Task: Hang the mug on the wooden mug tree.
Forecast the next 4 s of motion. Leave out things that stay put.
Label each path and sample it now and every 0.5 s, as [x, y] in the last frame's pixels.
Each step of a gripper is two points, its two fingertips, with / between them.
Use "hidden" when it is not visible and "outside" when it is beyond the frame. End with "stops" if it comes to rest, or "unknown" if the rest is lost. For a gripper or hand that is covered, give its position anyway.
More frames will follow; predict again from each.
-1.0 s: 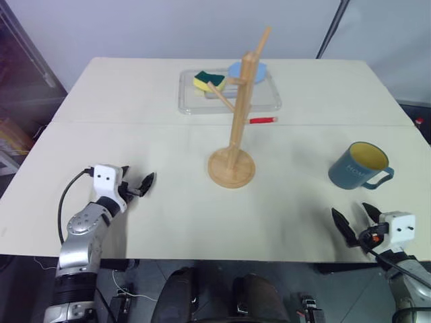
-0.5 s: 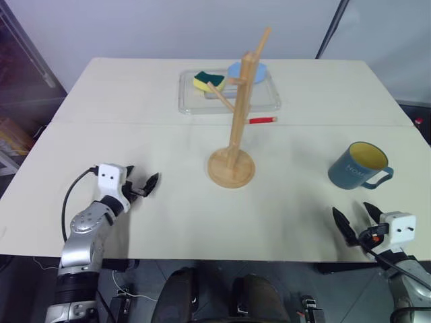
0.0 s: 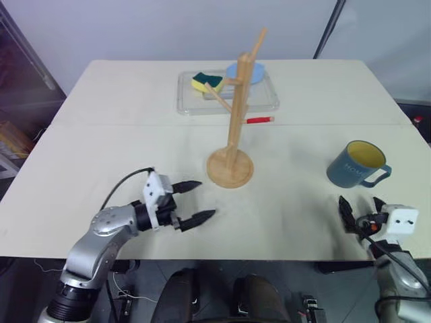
blue mug with yellow interior: [358, 165] [358, 165] [358, 165] [332, 162] [300, 158] [269, 155] [258, 143] stops
left gripper: [202, 183]/[216, 211] [218, 180]/[231, 211] [220, 178]/[234, 211] [212, 174]/[226, 205] [202, 169]/[217, 197] [191, 161]/[207, 187] [190, 141]/[206, 169] [189, 141]/[205, 169] [187, 142]/[203, 169]
right gripper: [340, 195]/[374, 196] [362, 184]/[400, 191] [366, 178]/[405, 186] [345, 166]/[372, 170] [318, 150]/[332, 149] [292, 135]/[294, 131] [277, 122]/[279, 117] [272, 120]/[277, 108] [270, 121]/[279, 98]

